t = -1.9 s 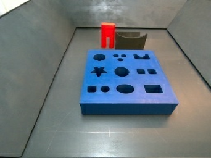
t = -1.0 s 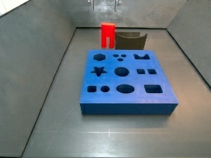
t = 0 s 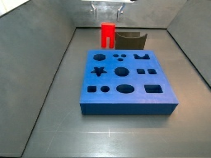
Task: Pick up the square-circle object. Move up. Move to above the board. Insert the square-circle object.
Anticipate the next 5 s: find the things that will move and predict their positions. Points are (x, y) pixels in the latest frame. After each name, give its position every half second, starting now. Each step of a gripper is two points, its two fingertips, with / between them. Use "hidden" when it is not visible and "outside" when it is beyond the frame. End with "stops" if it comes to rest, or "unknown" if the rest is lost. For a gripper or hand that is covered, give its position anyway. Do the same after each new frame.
red two-pronged square-circle peg: (108, 34) (108, 34) (108, 34) (108, 34) (108, 34) (108, 34) (108, 34) (108, 34) (108, 35) (108, 32) (110, 19)
gripper: (117, 21)/(98, 20) (123, 22)/(103, 21) (125, 25)/(104, 24) (125, 23)/(104, 22) (122, 26)/(102, 25) (121, 30)/(101, 29) (119, 32)/(100, 31) (114, 32)/(105, 31) (114, 32)/(105, 32) (114, 30)/(105, 30) (115, 17)/(106, 17)

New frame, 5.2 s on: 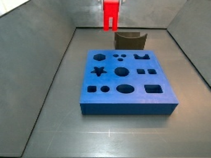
red two-pronged square-circle peg: (111, 14) (114, 1) (112, 0) (107, 0) hidden (101, 0) (113, 1) (120, 16) (127, 34) (130, 46) (124, 54)
gripper: (117, 11)/(107, 11) outside outside outside outside outside outside (131, 6)/(110, 6) (138, 27)/(118, 28) (140, 43)/(122, 43) (132, 50)/(115, 51)

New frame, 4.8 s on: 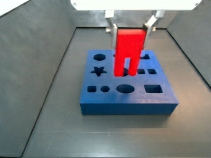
red two-pronged square-circle peg: (129, 51) (116, 58) (105, 63) (98, 66) (99, 68) (100, 69) (100, 70) (99, 72) (99, 76) (98, 80) (98, 84)
gripper: (138, 46)/(121, 46) (125, 54)/(108, 54) (114, 58)/(97, 58) (108, 61)/(91, 61) (109, 63)/(92, 63) (110, 63)/(93, 64) (108, 66)/(92, 66) (109, 67)/(92, 67) (107, 73)/(92, 73) (107, 75)/(92, 75) (106, 81)/(92, 81)

